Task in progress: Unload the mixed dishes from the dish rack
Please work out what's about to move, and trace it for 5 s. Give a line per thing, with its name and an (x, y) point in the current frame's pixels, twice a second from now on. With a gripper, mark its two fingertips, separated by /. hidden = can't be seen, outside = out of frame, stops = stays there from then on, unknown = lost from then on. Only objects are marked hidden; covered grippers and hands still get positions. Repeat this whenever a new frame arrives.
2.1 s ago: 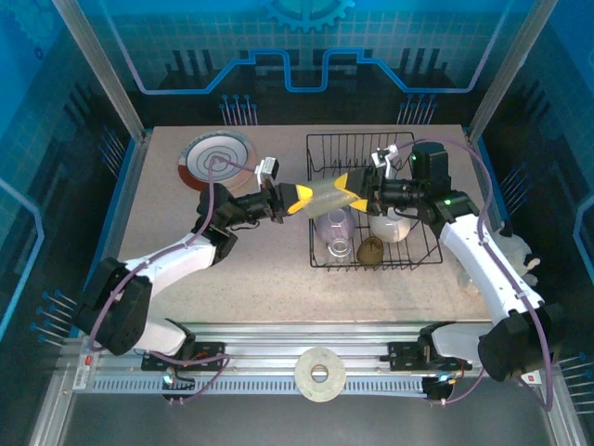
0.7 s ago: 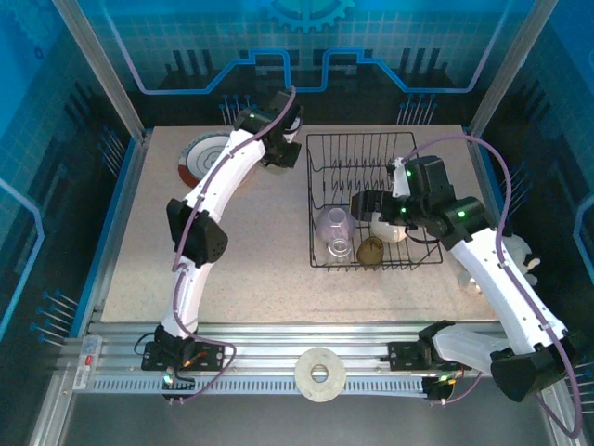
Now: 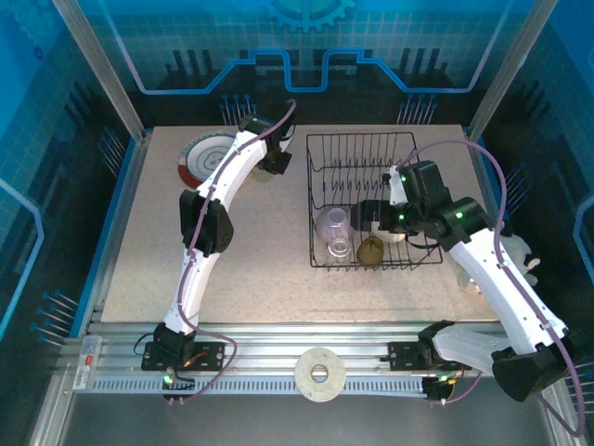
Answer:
amber cup: (370, 253) (370, 253) (370, 253) (370, 253) (370, 253) (370, 253) (370, 253) (371, 246) (372, 230) (362, 218) (346, 209)
robot's left gripper: (271, 169)/(271, 169) (270, 173)/(271, 173) (268, 173)/(274, 175) (260, 165)/(288, 176) (253, 132)/(286, 140) (245, 173)/(263, 165) (261, 209)/(272, 200) (269, 209)/(279, 201) (274, 210)/(284, 201) (294, 214)/(303, 205) (320, 214)/(326, 204)
robot's right gripper: (355, 217)/(387, 218) (352, 220)/(385, 220) (353, 221)/(386, 221) (358, 222)/(393, 222) (361, 231)/(397, 231) (361, 244)/(392, 243) (360, 247)/(387, 246) (363, 249)/(384, 249) (364, 242)/(383, 243) (362, 198)/(375, 206) (347, 198)/(353, 209)

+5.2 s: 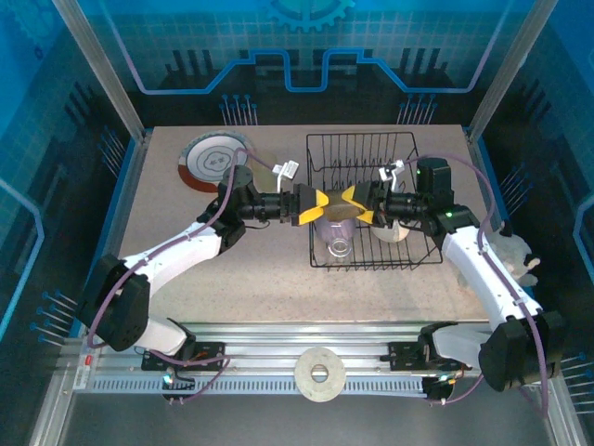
amber cup: (340, 205) (339, 205) (338, 205) (325, 203) (293, 197) (261, 191) (243, 188) stops
robot's left gripper: (323, 211)/(328, 202) (329, 201)/(329, 193) (330, 196)/(330, 196) (331, 203)/(331, 203) (297, 185)/(297, 185) (259, 196)/(259, 196) (253, 187)/(254, 187) (253, 191)/(254, 192) (252, 192)/(254, 192) (250, 188)/(256, 189) (245, 190)/(261, 191)
robot's right gripper: (346, 197)/(351, 209) (342, 195)/(346, 206) (339, 193)/(343, 203) (339, 188)/(349, 206) (355, 197)/(381, 209) (351, 213)/(384, 215) (350, 221)/(383, 222) (350, 225)/(383, 226) (350, 226)/(383, 227) (350, 226)/(383, 227) (347, 233)/(382, 231)

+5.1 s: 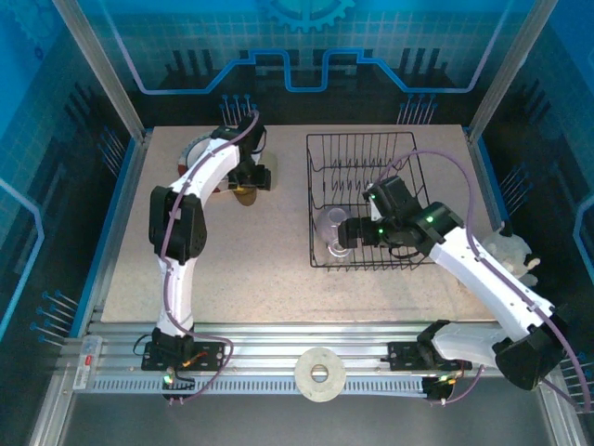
clear glass: (339, 249) (339, 249) (339, 249) (339, 249) (339, 249) (339, 249) (341, 234) (345, 208) (340, 201) (332, 204) (327, 202)
robot's left gripper: (243, 189)/(262, 190) (233, 181)/(265, 181) (229, 178)/(259, 177) (255, 200)/(273, 197) (258, 196)/(274, 193) (258, 194)/(274, 192) (261, 197)/(275, 192) (285, 203)/(296, 197) (314, 211)/(323, 201) (320, 201)/(323, 191) (320, 193)/(320, 192)
robot's right gripper: (345, 236)/(380, 234) (340, 241)/(374, 237) (335, 245)/(369, 239) (330, 248)/(360, 243) (327, 252)/(354, 248) (328, 253)/(349, 250) (333, 240)/(352, 238) (355, 197)/(369, 205) (346, 194)/(352, 206) (333, 198)/(338, 209) (331, 193)/(334, 204)

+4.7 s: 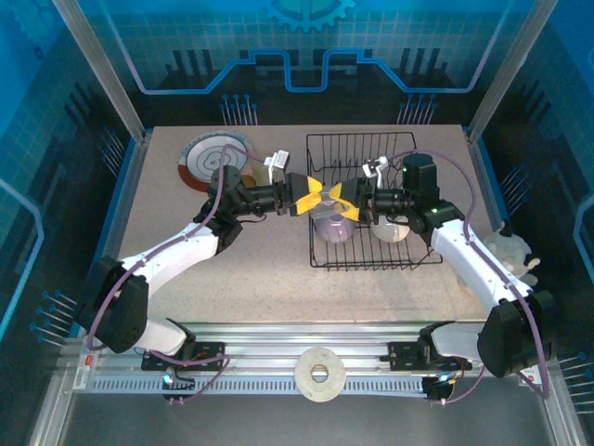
clear glass: (329, 205) (327, 201) (327, 203) (306, 197) (250, 200) (214, 205) (215, 210) (215, 200) stops
robot's left gripper: (321, 197)/(322, 187) (320, 190)/(320, 190) (323, 195)/(323, 195) (306, 182)/(306, 182) (245, 194)/(246, 194) (222, 201)/(222, 201) (219, 208)/(220, 207) (221, 192)/(221, 192) (222, 191)/(223, 191) (221, 195)/(225, 194) (216, 196)/(231, 191)
robot's right gripper: (332, 196)/(336, 207) (330, 190)/(333, 201) (330, 188)/(341, 206) (355, 193)/(379, 205) (358, 199)/(386, 210) (357, 205)/(386, 215) (358, 211)/(387, 221) (355, 218)/(383, 228) stops

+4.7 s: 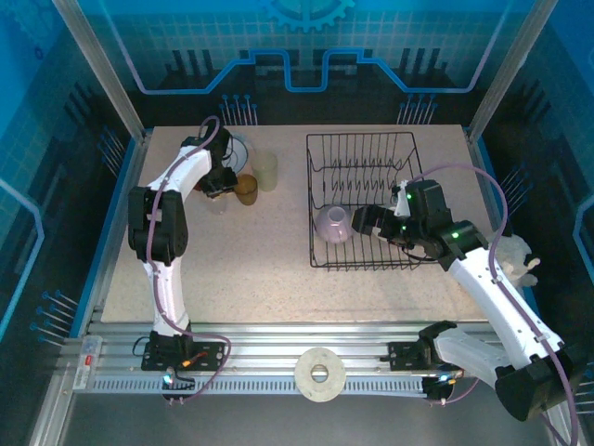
lilac bowl: (335, 224) (335, 224) (335, 224) (335, 224) (335, 224) (335, 224) (343, 231) (353, 239) (354, 239) (354, 238) (354, 229)
robot's left gripper: (220, 195)/(226, 193) (208, 190)/(233, 182) (195, 185)/(226, 173) (256, 218)/(283, 215) (291, 243)/(308, 242) (298, 244)/(309, 242) (304, 242)/(310, 241) (306, 241)/(312, 240) (308, 239)/(310, 239) (306, 243)/(306, 243) (304, 244)/(304, 244)
robot's right gripper: (356, 221)/(384, 230) (356, 222)/(384, 231) (358, 228)/(388, 235) (337, 221)/(371, 219) (328, 221)/(358, 217) (325, 221)/(353, 217) (333, 228)/(360, 225) (346, 236)/(378, 234) (368, 219)/(400, 224) (365, 225)/(395, 233) (363, 214)/(392, 223)

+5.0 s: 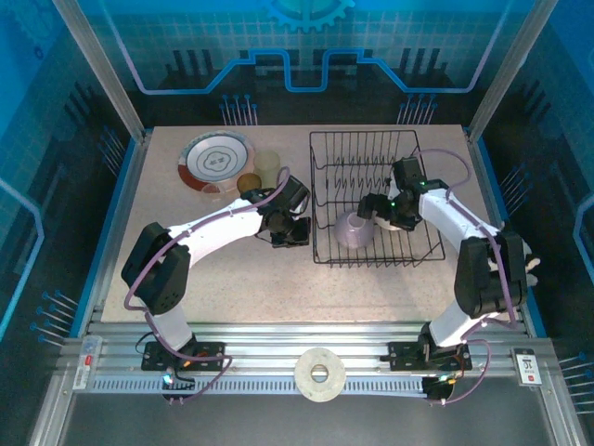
lilac bowl: (354, 230) (354, 228) (354, 228) (359, 231) (364, 235) (365, 236) (365, 235) (365, 235) stops
robot's left gripper: (304, 244)/(305, 244) (304, 244)/(304, 244) (303, 245)/(304, 245) (302, 245)/(303, 245) (290, 240)/(292, 239) (288, 214)/(311, 213) (326, 217)/(348, 217) (336, 223)/(361, 221) (336, 224)/(365, 221) (336, 225)/(365, 222) (340, 230)/(368, 223)
robot's right gripper: (363, 215)/(392, 223) (364, 205)/(393, 214) (355, 218)/(383, 223) (360, 222)/(384, 226) (371, 229)/(393, 234) (372, 219)/(399, 227) (371, 228)/(394, 236) (371, 229)/(391, 239) (371, 228)/(384, 237) (377, 228)/(385, 235) (379, 227)/(385, 234)

